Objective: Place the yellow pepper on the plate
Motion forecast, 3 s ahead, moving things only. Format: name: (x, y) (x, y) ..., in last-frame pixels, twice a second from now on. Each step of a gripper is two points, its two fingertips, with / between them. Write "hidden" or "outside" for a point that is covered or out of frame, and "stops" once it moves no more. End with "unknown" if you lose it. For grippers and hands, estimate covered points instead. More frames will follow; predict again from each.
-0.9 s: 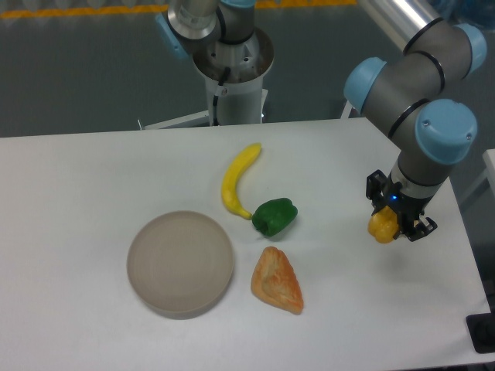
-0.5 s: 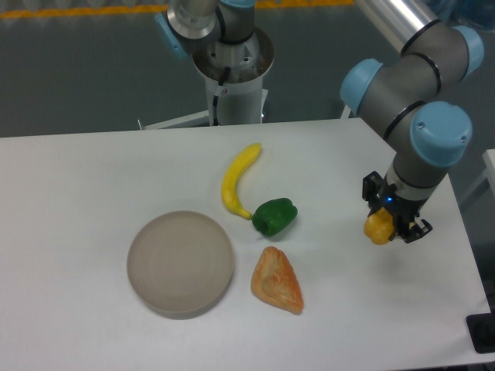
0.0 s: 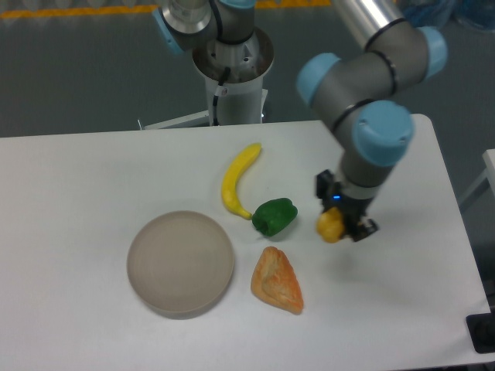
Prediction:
yellow bell pepper: (332, 224) (247, 234) (196, 241) (190, 244) stops
gripper: (344, 230)/(332, 215) (251, 238)/(240, 223) (197, 248)/(187, 233) (189, 260)/(167, 227) (243, 243)/(217, 213) (331, 230)/(301, 201) (369, 217)/(341, 186)

